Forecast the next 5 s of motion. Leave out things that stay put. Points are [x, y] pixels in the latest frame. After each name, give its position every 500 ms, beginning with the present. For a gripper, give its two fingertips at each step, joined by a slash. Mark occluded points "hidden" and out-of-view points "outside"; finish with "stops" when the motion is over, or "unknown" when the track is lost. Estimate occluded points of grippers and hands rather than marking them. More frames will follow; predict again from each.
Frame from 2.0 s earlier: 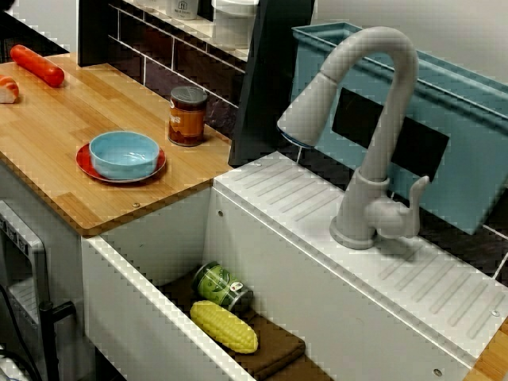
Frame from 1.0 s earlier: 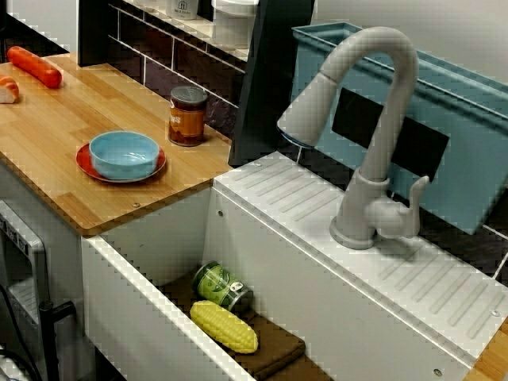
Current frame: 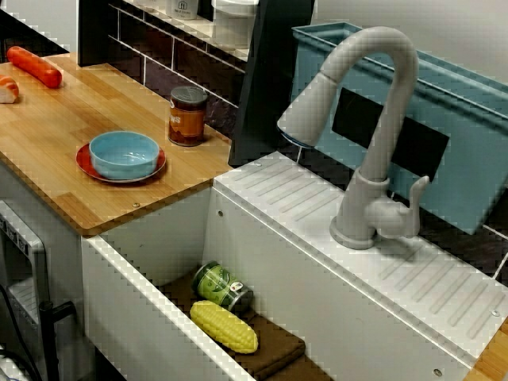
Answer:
black robot gripper: outside outside outside outside outside outside [0, 54]/[3, 74] [0, 68]/[3, 89] [0, 76]/[4, 98] stops

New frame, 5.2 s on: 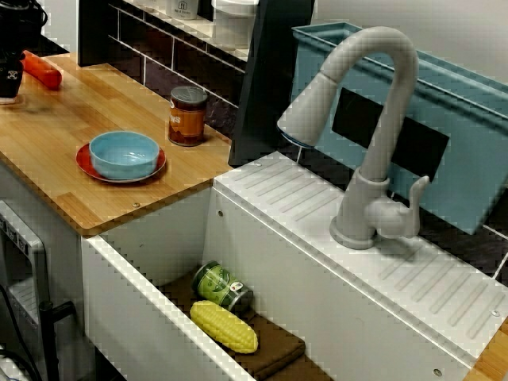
orange and white salmon sushi: [2, 90] [2, 90] [2, 91] [8, 86] [20, 75] [46, 55] [62, 42] [69, 45] [94, 64] [113, 83] [126, 98]
black robot gripper: [1, 79]/[6, 96] [1, 81]/[5, 94] [1, 82]/[4, 94] [9, 75]/[14, 87] [23, 61]/[29, 72] [49, 43]/[55, 53] [65, 31]/[70, 42] [71, 32]/[76, 44] [98, 53]/[103, 66] [118, 73]/[124, 86] [131, 89]/[137, 102]

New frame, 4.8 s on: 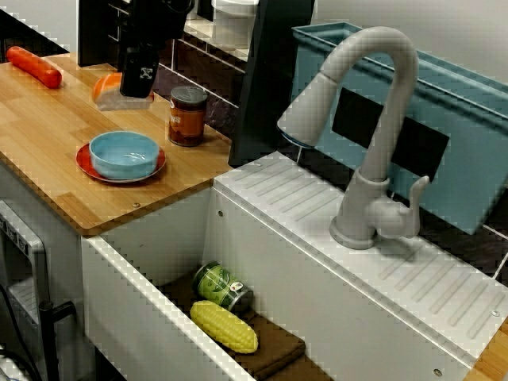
orange and white salmon sushi: [123, 92] [128, 104] [127, 106] [128, 113] [129, 128] [125, 149] [125, 153] stops
black robot gripper: [129, 83]/[134, 96] [134, 95]/[139, 108] [132, 97]/[137, 111] [134, 103]/[139, 117] [136, 107]/[141, 124] [136, 102]/[142, 126] [120, 101]/[134, 125] [103, 106]/[127, 128] [97, 126]/[129, 142] [115, 157]/[154, 179] [125, 177]/[164, 200]

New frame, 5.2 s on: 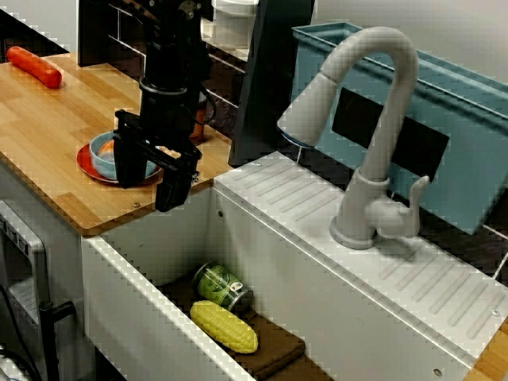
orange and white salmon sushi: [125, 153] [125, 153] [125, 153] [125, 153] [125, 153] [124, 152] [118, 148] [108, 141] [104, 139] stops
light blue bowl: [125, 155] [125, 155] [125, 155] [125, 155] [125, 155] [124, 154] [118, 151] [108, 144] [104, 141] stops
red plate: [121, 160] [121, 160] [121, 160] [121, 160] [121, 160] [121, 160] [117, 157] [110, 152] stops
black robot gripper: [129, 185]/[167, 209] [149, 191]/[186, 215] [161, 194]/[190, 212] [163, 195]/[180, 205] [160, 198]/[167, 200] [146, 189]/[153, 190] [139, 173]/[146, 175] [126, 158]/[134, 159] [118, 149]/[125, 150] [121, 148]/[128, 150] [127, 155]/[134, 157]

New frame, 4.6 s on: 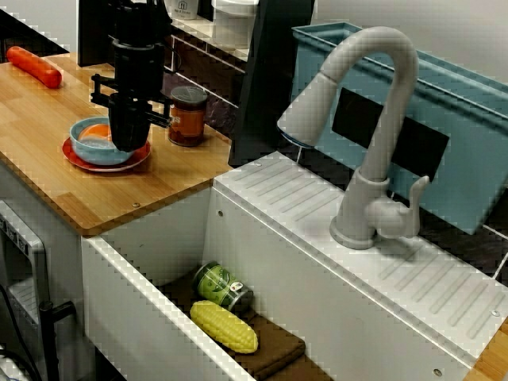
orange and white salmon sushi: [104, 139] [104, 139] [104, 139] [102, 138] [93, 133] [83, 128] [75, 125] [67, 121] [59, 117] [50, 112] [42, 108]
light blue bowl: [104, 141] [104, 141] [104, 141] [102, 140] [92, 135] [83, 131] [75, 128] [67, 124] [59, 120] [50, 114] [42, 110]
red plate: [107, 150] [107, 150] [107, 150] [105, 149] [101, 147] [94, 144] [87, 140] [80, 136] [72, 131] [62, 125] [55, 121]
black robot gripper: [122, 149]/[129, 151] [128, 156]/[135, 158] [133, 164]/[141, 165] [128, 164]/[135, 166] [117, 156]/[124, 158] [107, 148]/[115, 149] [101, 145]/[108, 147] [95, 139]/[102, 141] [90, 131]/[97, 133] [83, 125]/[90, 127] [77, 119]/[84, 121]

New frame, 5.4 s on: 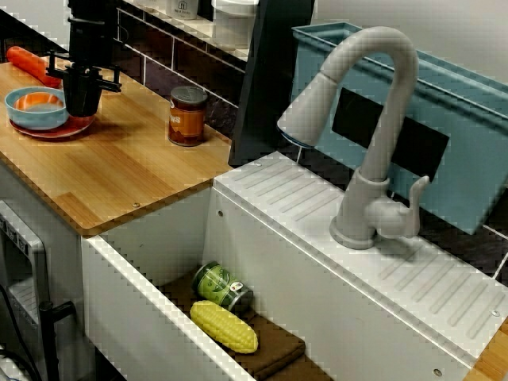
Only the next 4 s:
black robot gripper: [76, 114]/[83, 116] [76, 123]/[92, 126] [85, 120]/[118, 127] [93, 106]/[127, 114] [100, 92]/[119, 96] [104, 95]/[110, 96] [102, 106]/[108, 107] [102, 110]/[109, 110] [111, 112]/[118, 112]

